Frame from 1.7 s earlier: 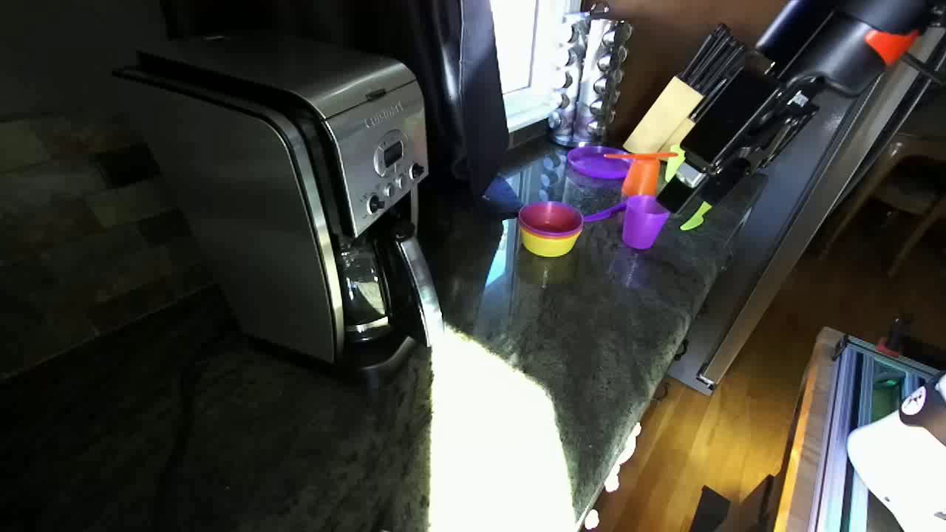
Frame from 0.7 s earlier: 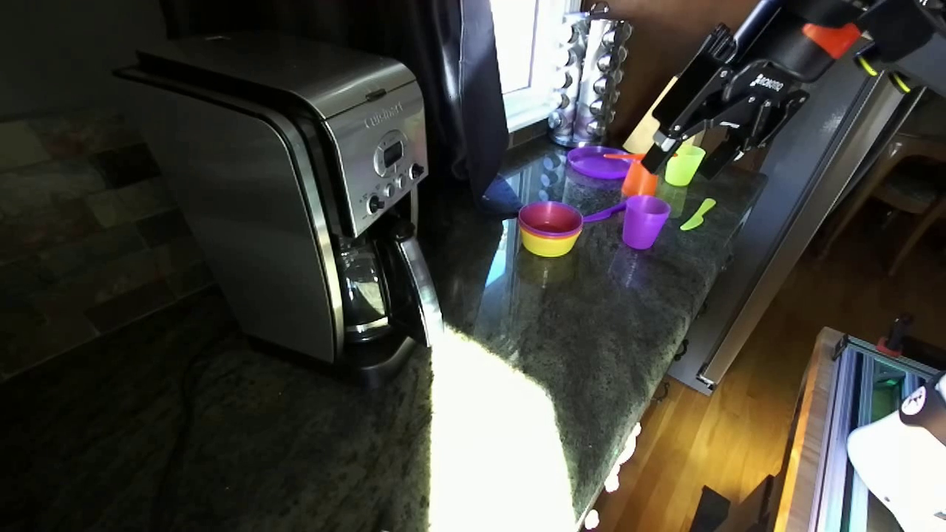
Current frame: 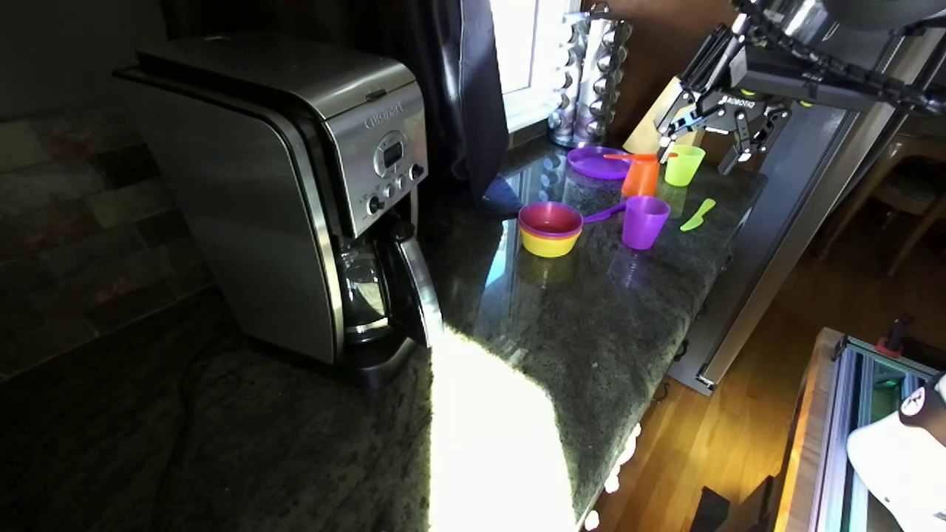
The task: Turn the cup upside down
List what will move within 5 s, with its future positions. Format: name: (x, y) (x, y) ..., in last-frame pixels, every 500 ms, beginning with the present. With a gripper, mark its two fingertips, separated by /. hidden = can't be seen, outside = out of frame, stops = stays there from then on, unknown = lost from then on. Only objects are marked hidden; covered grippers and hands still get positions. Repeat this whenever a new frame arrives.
gripper: (719, 172)/(662, 162) (715, 186)/(659, 175) (702, 182)/(650, 173) (696, 183)/(648, 175) (690, 184)/(643, 175) (695, 186)/(647, 178) (694, 189)/(646, 185) (679, 211)/(632, 208) (673, 223)/(626, 219) (660, 231)/(617, 226) (641, 230)/(621, 227)

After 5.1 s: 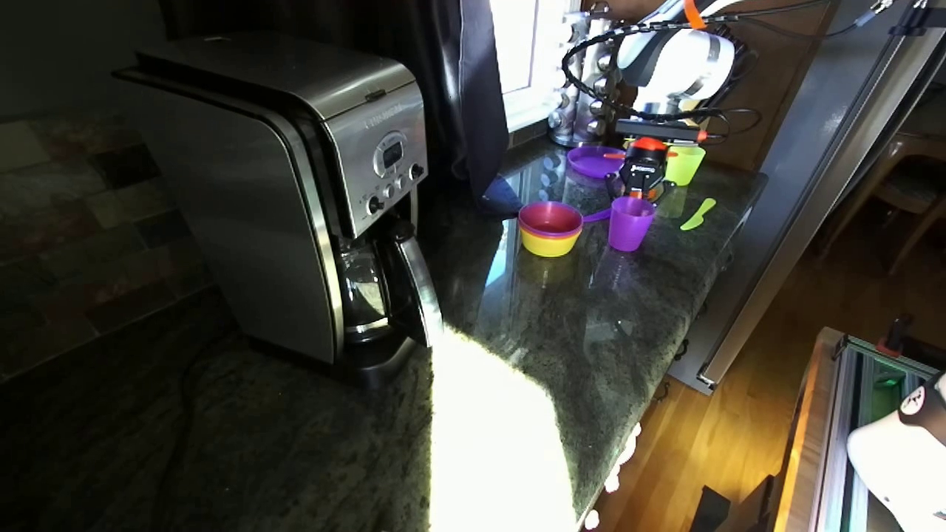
purple plastic cup: (630, 223) (630, 223) (631, 225) (632, 227) (630, 217) (628, 207) (629, 206) (632, 208) (640, 226) (651, 239) (659, 240)
gripper: (638, 229)/(622, 227) (642, 228)/(617, 224) (653, 232)/(608, 226) (655, 241)/(613, 237) (648, 241)/(613, 236) (640, 224)/(608, 216) (640, 216)/(611, 204) (649, 221)/(618, 208) (655, 223)/(614, 208) (667, 221)/(621, 210) (675, 223)/(628, 216)

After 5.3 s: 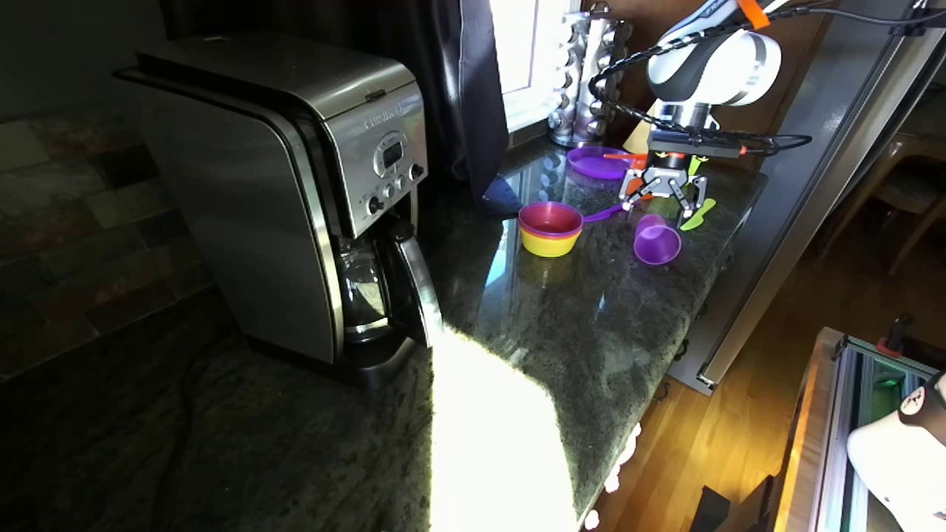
purple plastic cup: (656, 239) (649, 239) (639, 230) (632, 207) (639, 197) (646, 195) (649, 195) (653, 197) (651, 199) (645, 203) (640, 209)
gripper: (675, 228)/(630, 223) (670, 235)/(631, 232) (656, 231)/(624, 226) (649, 200)/(619, 190) (657, 190)/(628, 180) (667, 182)/(636, 174) (671, 186)/(637, 180) (680, 180)/(646, 175) (677, 183)/(643, 178) (670, 186)/(637, 182) (666, 192)/(633, 188)

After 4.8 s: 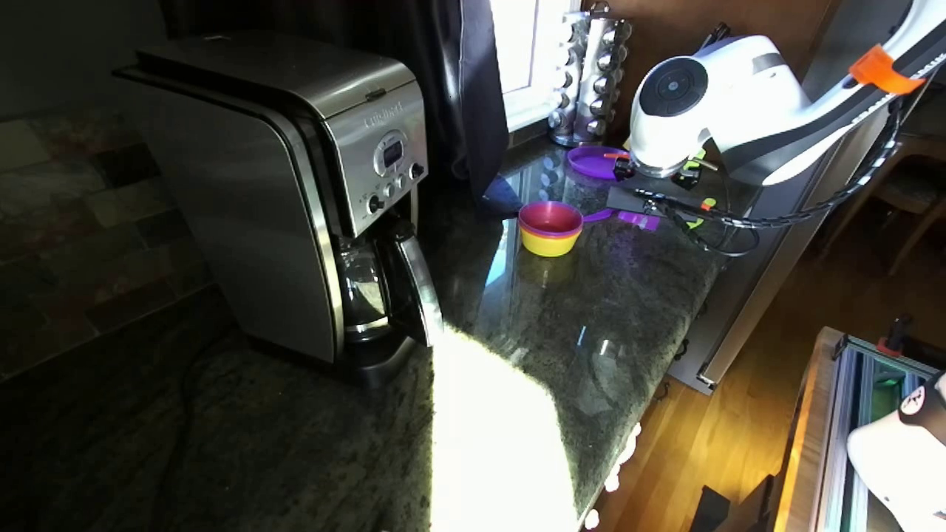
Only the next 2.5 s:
purple plastic cup: (641, 205) (638, 213) (635, 221) stops
gripper: (666, 190)/(634, 186) (667, 194)/(627, 189) (666, 191)/(620, 185) (664, 181)/(617, 175) (660, 187)/(613, 184) (688, 149)/(640, 153)

